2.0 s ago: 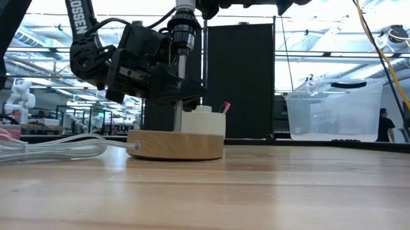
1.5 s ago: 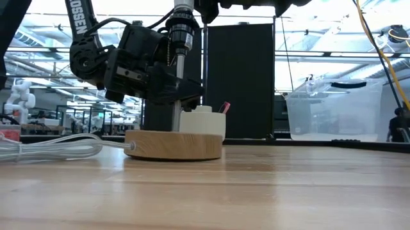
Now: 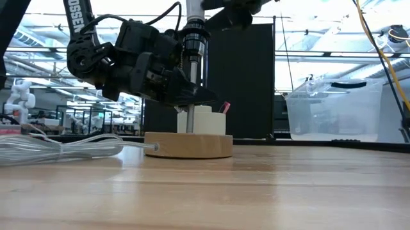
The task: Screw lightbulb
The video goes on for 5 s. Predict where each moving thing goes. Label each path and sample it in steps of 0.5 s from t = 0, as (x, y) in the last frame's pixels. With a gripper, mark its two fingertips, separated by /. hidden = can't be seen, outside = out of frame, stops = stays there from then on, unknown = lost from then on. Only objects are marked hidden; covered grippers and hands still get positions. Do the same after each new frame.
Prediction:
table lamp with round wooden base and cord: (190, 102) (193, 103) (193, 103) (193, 103) (191, 101) (185, 98) (178, 95) (171, 91) (185, 95) (192, 97) (200, 95)
white lightbulb: (195, 1) (199, 3) (197, 3) (195, 2) (195, 1) hidden hidden hidden hidden hidden (214, 0)
robot's left gripper: (215, 109)/(215, 108) (217, 110)/(217, 110) (218, 110)/(217, 109) (218, 109)/(217, 109) (217, 108)/(216, 107) (208, 103)/(206, 103) (201, 101)/(199, 100) (193, 93)/(191, 93) (205, 107)/(202, 107) (218, 110)/(215, 109) (227, 114)/(224, 113)
robot's right gripper: (202, 7)/(203, 26) (180, 8)/(195, 20) outside/(199, 4) outside/(198, 5) outside/(197, 4) outside outside outside outside outside outside

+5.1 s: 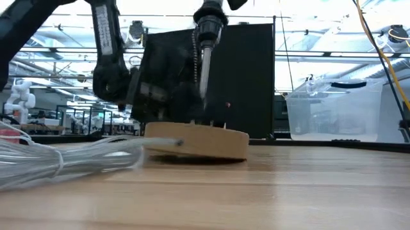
table lamp with round wooden base and cord: (202, 94) (209, 98) (216, 101) (219, 103) (220, 104) (220, 104) (220, 102) (218, 100) (216, 98) stops
white lightbulb: (214, 0) (216, 0) (219, 0) (220, 2) (220, 5) (221, 5) (221, 2) stops
robot's left gripper: (229, 121)/(227, 120) (244, 131)/(243, 131) (249, 134)/(249, 134) (247, 134)/(248, 134) (245, 134)/(245, 134) (247, 137)/(248, 137) (250, 137)/(250, 137) (246, 137)/(246, 137) (240, 142)/(239, 141) stops
robot's right gripper: outside (240, 18)/(229, 37) (232, 36)/(237, 54) (230, 2)/(235, 22) (211, 3)/(221, 22) outside/(216, 11) outside/(214, 9) outside/(211, 5) outside outside outside

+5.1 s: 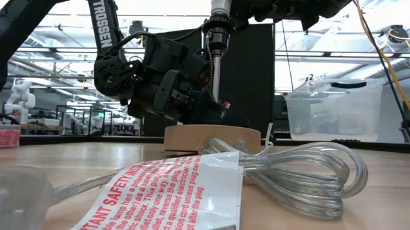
table lamp with round wooden base and cord: (215, 96) (216, 98) (218, 100) stops
robot's right gripper: outside outside/(211, 13) (223, 16)/(219, 33) (208, 12)/(217, 26) (200, 1)/(214, 12) (202, 7)/(209, 14) (202, 5)/(204, 14) outside/(202, 8) outside/(206, 2) outside/(203, 4) outside/(213, 13)

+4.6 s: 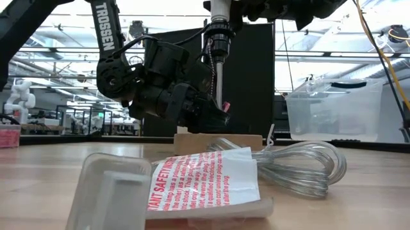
robot's left gripper: (243, 146)/(243, 146) (243, 146)/(243, 146) (245, 146)/(244, 146) (245, 143)/(245, 143) (244, 143)/(245, 143) (244, 143)/(244, 143) (245, 143)/(245, 143) (245, 143)/(245, 143) (244, 136)/(244, 136) (245, 135)/(245, 135) (244, 138)/(244, 138)
robot's right gripper: outside/(203, 2) outside/(219, 20) (234, 23)/(228, 40) (214, 21)/(223, 33) (203, 12)/(219, 23) (203, 4)/(219, 14) (205, 7)/(213, 13) (203, 6)/(205, 14) (211, 9)/(209, 19) (212, 9)/(210, 19) (231, 1)/(227, 20)

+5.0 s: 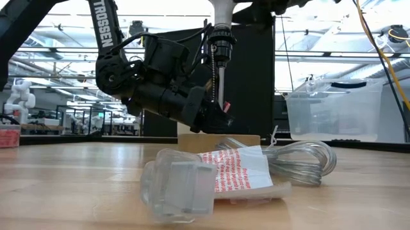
robot's right gripper: (231, 1)/(227, 20) (239, 12)/(242, 26) (218, 19)/(231, 29) (211, 2)/(225, 14) (210, 13)/(218, 20) (210, 12)/(214, 20) (211, 7)/(208, 15) (220, 1)/(213, 8) (222, 5)/(213, 21) (252, 38)/(246, 50) (235, 29)/(242, 40)

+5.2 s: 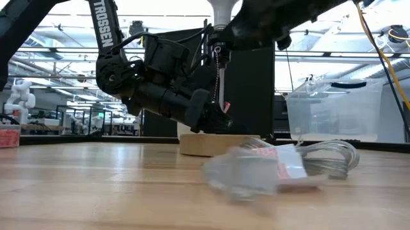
white lightbulb: (222, 6) (222, 11) (222, 11) (222, 11) (218, 8) (218, 5) (222, 2) (229, 2) (231, 3) (225, 3) (222, 3)
robot's right gripper: (219, 40)/(232, 48) (207, 15)/(225, 26) (203, 16)/(218, 26) (207, 15)/(215, 21) (202, 11)/(207, 18) (201, 5)/(201, 13) outside/(204, 3) outside outside outside/(228, 4) (202, 5)/(215, 20)

